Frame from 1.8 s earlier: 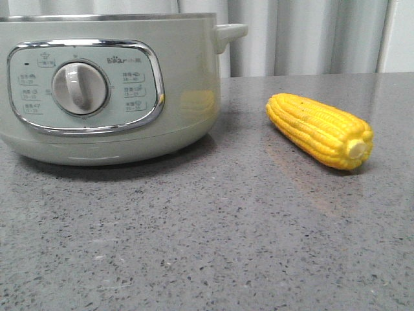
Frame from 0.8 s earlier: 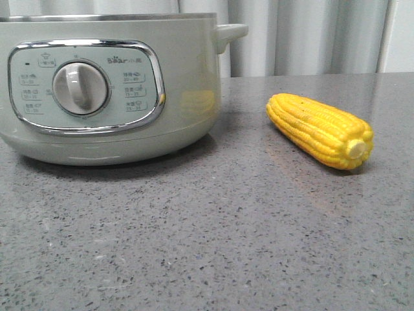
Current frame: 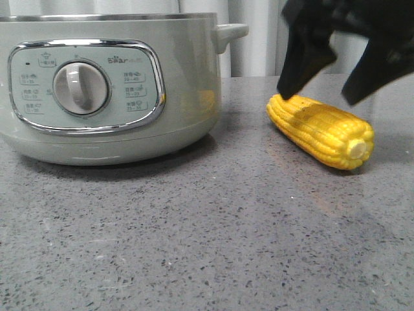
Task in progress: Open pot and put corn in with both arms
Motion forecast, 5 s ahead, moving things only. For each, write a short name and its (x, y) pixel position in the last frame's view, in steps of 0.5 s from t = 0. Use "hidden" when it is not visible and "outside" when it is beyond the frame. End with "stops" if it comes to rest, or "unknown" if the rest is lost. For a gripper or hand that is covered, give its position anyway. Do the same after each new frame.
yellow corn cob: (319, 130) hidden hidden (136, 8) hidden hidden hidden hidden hidden hidden hidden

